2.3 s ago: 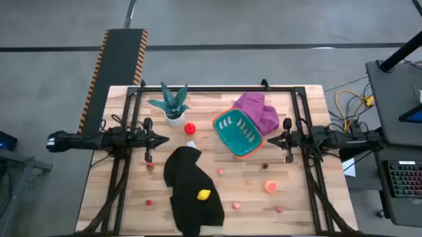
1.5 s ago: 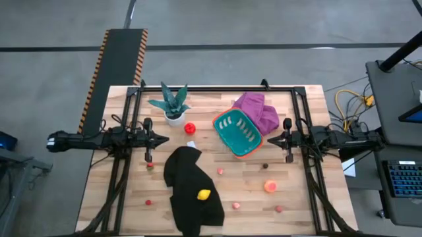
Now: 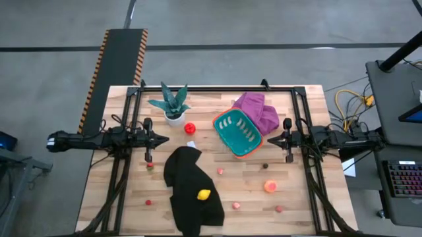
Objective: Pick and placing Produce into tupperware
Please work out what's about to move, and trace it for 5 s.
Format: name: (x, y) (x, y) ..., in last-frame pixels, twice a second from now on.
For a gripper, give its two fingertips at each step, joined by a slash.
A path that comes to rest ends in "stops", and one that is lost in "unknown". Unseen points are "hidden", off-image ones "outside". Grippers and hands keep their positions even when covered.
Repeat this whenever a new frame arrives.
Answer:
robot's left gripper: (168, 139)/(168, 139) (168, 139)/(168, 139) (168, 139)/(168, 139) (168, 139)/(168, 139) (168, 133)/(168, 134) (163, 126)/(164, 131) stops
robot's right gripper: (267, 140)/(267, 140) (267, 140)/(267, 140) (267, 140)/(267, 140) (267, 139)/(267, 139) (272, 144)/(271, 139) (273, 144)/(271, 135) (272, 148)/(273, 142) (270, 156)/(275, 152) (264, 162)/(272, 158) (263, 165)/(271, 161) (262, 166)/(270, 162)

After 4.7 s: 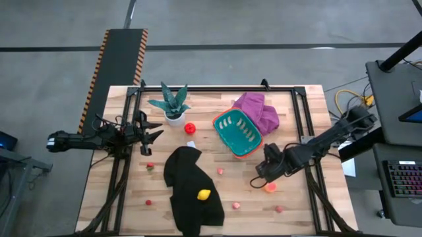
robot's right gripper: (263, 165)/(271, 161) (262, 166)/(270, 162) (262, 167)/(270, 163) (261, 167)/(269, 163) (260, 164)/(268, 160) (262, 165)/(269, 160) (262, 165)/(269, 160) (263, 163)/(268, 159) (264, 162)/(267, 160) (263, 163)/(266, 160) (257, 165)/(259, 163)

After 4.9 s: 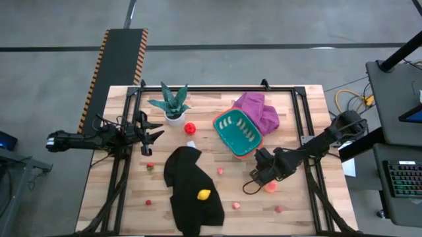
robot's right gripper: (258, 165)/(261, 162) (250, 165)/(252, 162) (248, 171)/(249, 167) (249, 172)/(249, 168) (243, 155)/(244, 151) (236, 136)/(238, 132) (235, 120)/(237, 117) stops

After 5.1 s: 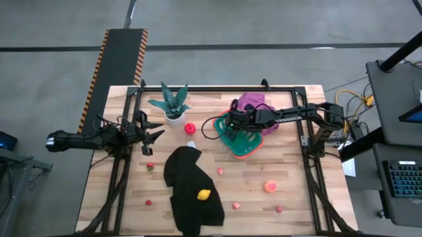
robot's right gripper: (233, 122)/(235, 119) (232, 122)/(234, 119) (231, 122)/(235, 118) (231, 123)/(235, 119) (234, 139)/(236, 134) (251, 177)/(249, 171) (250, 189)/(246, 175) (269, 209)/(264, 195) (268, 192)/(271, 179) (272, 181)/(283, 177) (274, 181)/(286, 179)

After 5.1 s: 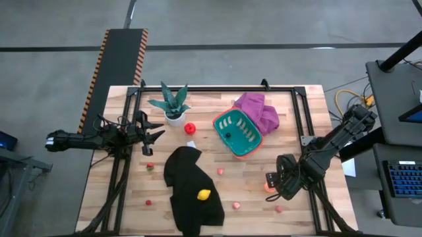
robot's right gripper: (275, 182)/(287, 181) (267, 180)/(279, 182) (264, 184)/(276, 186) (267, 184)/(279, 186) (266, 184)/(277, 185) (265, 184)/(276, 186) (265, 184)/(276, 186) stops

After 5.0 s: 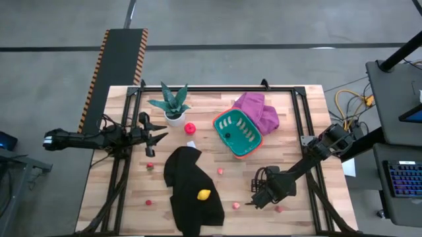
robot's right gripper: (266, 187)/(275, 188) (256, 182)/(264, 182) (239, 170)/(246, 165) (234, 144)/(241, 138) (234, 123)/(241, 118) (233, 120)/(240, 115) (231, 121)/(237, 116) (232, 124)/(238, 119) (231, 124)/(239, 118) (231, 119)/(239, 113) (240, 128)/(246, 118)

